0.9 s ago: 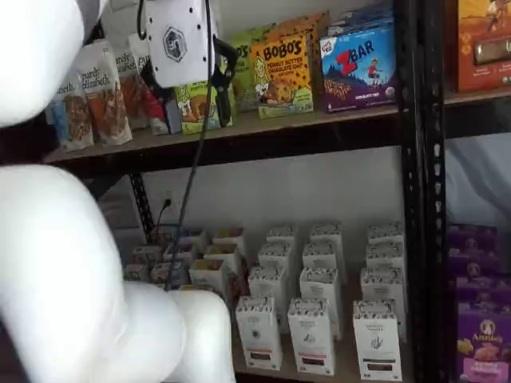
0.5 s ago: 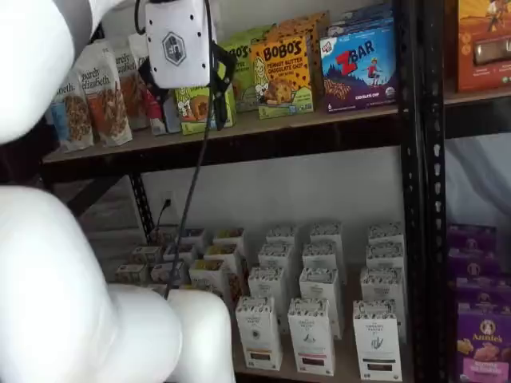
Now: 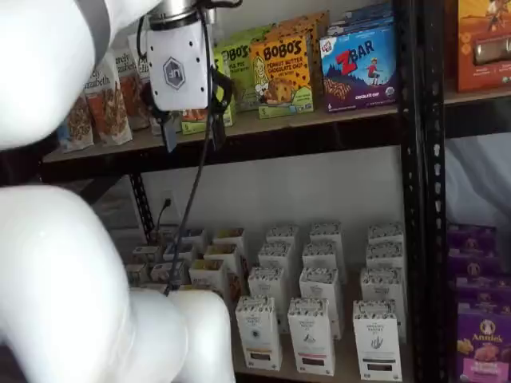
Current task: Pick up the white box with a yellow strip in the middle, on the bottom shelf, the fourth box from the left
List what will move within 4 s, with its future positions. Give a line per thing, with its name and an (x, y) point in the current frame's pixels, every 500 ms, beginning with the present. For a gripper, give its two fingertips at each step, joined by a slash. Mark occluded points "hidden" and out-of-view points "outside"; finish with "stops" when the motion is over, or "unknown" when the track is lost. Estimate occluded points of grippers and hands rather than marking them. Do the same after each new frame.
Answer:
gripper: (173, 142)/(218, 141) (179, 172)/(221, 169) (179, 197)/(218, 196) (178, 225)/(215, 223) (176, 242)/(211, 241) (187, 250)/(220, 249) (200, 264)/(232, 264) (214, 274)/(244, 274) (219, 287)/(248, 287)

